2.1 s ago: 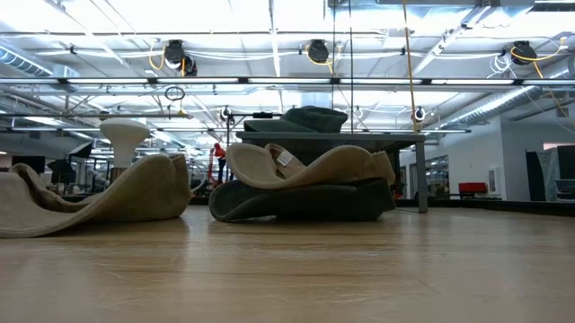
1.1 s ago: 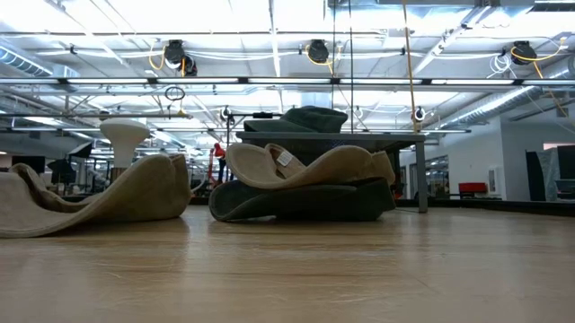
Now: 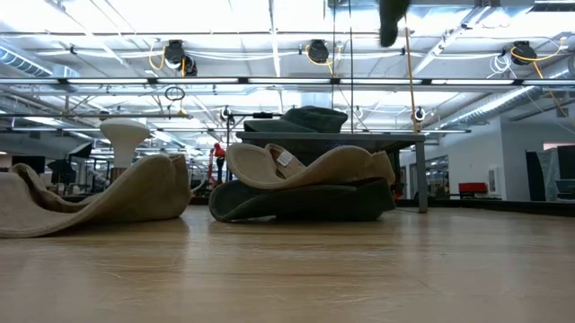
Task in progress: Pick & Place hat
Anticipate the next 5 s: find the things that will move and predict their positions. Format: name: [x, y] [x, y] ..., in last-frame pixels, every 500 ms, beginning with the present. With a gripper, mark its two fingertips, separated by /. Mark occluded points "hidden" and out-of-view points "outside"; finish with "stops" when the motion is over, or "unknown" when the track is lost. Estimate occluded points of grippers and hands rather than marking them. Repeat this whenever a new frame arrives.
dark green cap: [393, 9] [350, 22] [308, 34] [292, 45] [293, 53] [290, 67] [286, 82] [285, 96] [292, 107] [298, 116] [299, 118]
robot's right gripper: outside outside outside [295, 7]/[295, 7] [292, 8]/[292, 8] [290, 18]/[290, 18] [288, 40]/[288, 40] [300, 57]/[300, 57] [316, 86]/[316, 86] [329, 102]/[329, 103] [331, 131]/[333, 133]

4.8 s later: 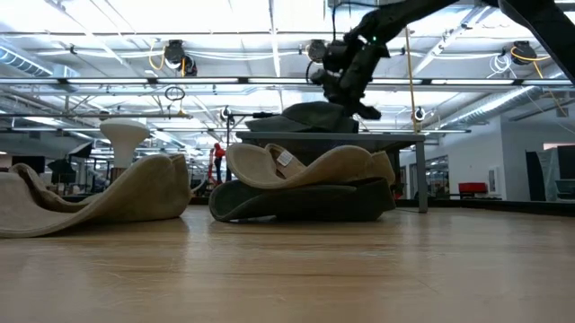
dark green cap: [299, 118] [299, 117] [294, 117] [289, 117] stops
dark green cap: [308, 125] [308, 124] [302, 123] [296, 123] [291, 122] stops
robot's right gripper: [332, 126]/[332, 126] [326, 112]/[336, 120] [340, 110]/[355, 118] [342, 135]/[354, 140] [329, 127]/[339, 134] [338, 87]/[346, 96] [351, 44]/[359, 55] [352, 3]/[361, 19] outside outside outside

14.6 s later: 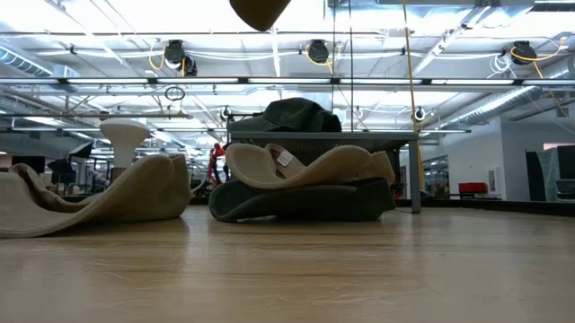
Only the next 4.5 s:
tan cap: [260, 7] [335, 10] [411, 13] [389, 45] [370, 82] [367, 102] [362, 105] [359, 108] [358, 106] [363, 104]
robot's right gripper: outside outside outside outside [370, 27]/[370, 29] [357, 66]/[358, 67] [352, 72]/[354, 74] [344, 84]/[346, 86] [342, 85]/[344, 86] [352, 71]/[353, 73]

